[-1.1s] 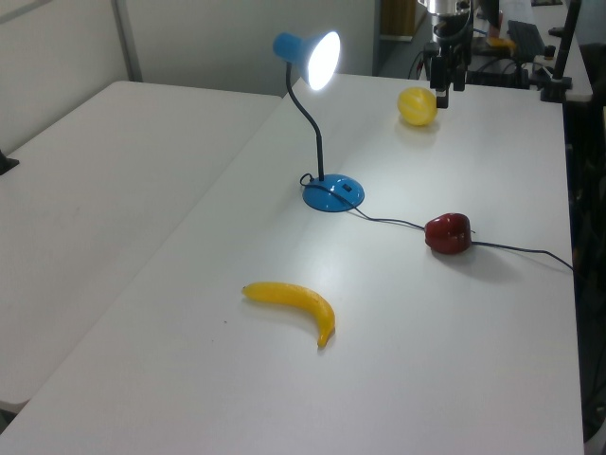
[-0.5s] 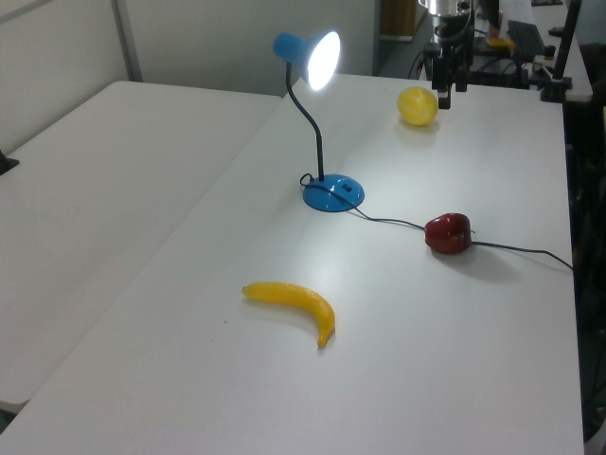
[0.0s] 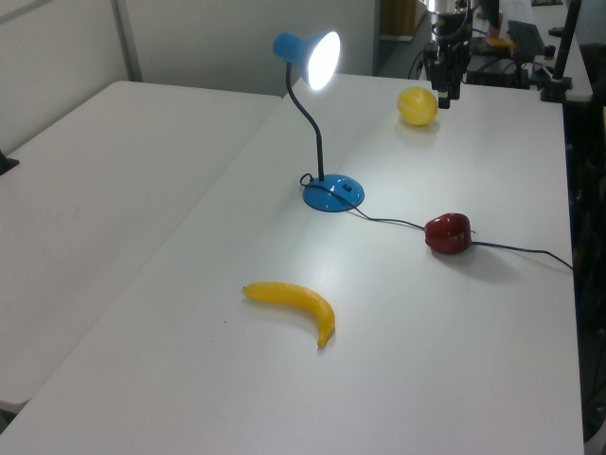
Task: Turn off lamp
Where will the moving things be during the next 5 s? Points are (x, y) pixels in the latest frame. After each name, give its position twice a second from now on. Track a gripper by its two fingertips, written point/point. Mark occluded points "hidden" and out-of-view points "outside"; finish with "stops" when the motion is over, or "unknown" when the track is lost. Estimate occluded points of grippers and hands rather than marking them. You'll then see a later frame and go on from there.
gripper: (454, 98)/(444, 108) (424, 108)/(424, 108) (400, 121)/(400, 121) (379, 140)/(379, 140) (364, 156)/(364, 156) (363, 163)/(362, 163) (359, 165)/(359, 165) (359, 168)/(359, 168) (358, 170)/(358, 170) (349, 180)/(348, 181) (348, 188)/(347, 188)

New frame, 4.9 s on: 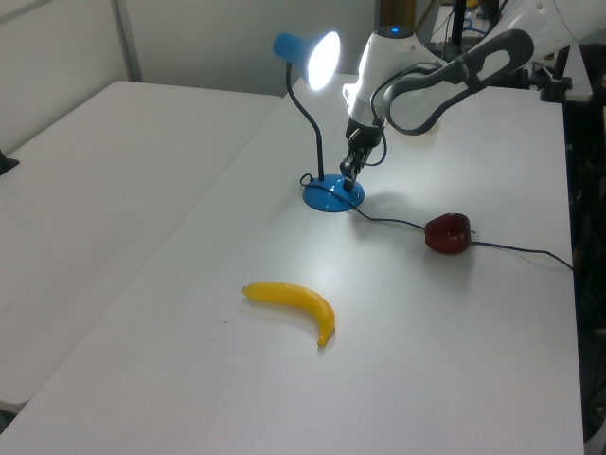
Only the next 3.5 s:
gripper: (348, 187)/(348, 187) (347, 189)/(347, 189) (348, 189)/(347, 189) (348, 190)/(348, 190) (351, 192)/(351, 193) (368, 197)/(368, 197) (412, 135)/(409, 137) (451, 93)/(436, 109)

